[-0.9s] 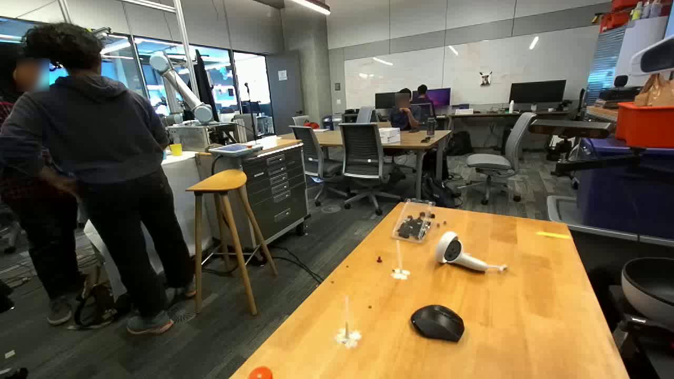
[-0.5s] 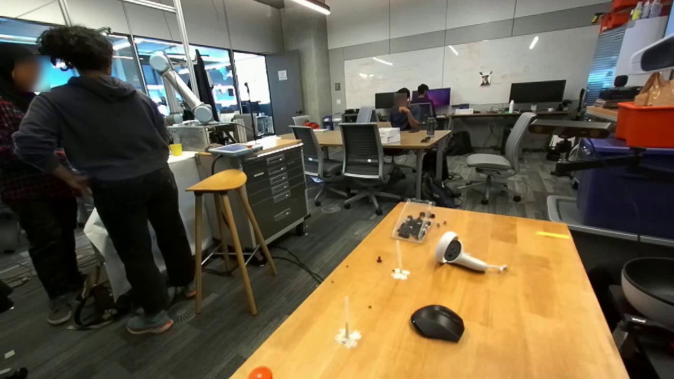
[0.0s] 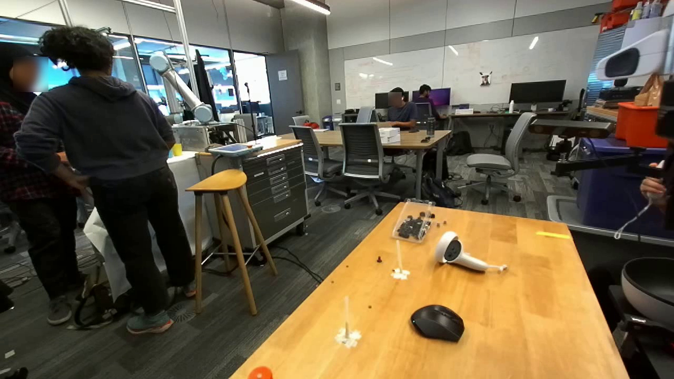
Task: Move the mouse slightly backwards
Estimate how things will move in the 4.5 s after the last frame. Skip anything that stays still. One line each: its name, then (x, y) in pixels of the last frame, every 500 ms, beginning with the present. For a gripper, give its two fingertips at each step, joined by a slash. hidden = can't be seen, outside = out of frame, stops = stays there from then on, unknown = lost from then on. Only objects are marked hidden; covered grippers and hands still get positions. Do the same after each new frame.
black computer mouse: (437, 322) (437, 322) (437, 322) (437, 322) (437, 322) (435, 322) (428, 321) (417, 319) stops
gripper: outside (539, 230)/(526, 250) (494, 248)/(490, 251) (485, 266)/(482, 268) (480, 291)/(477, 294) (471, 313)/(468, 315) (454, 319)/(450, 321) (442, 315)/(439, 317) (426, 289)/(422, 291) (440, 277)/(436, 280)

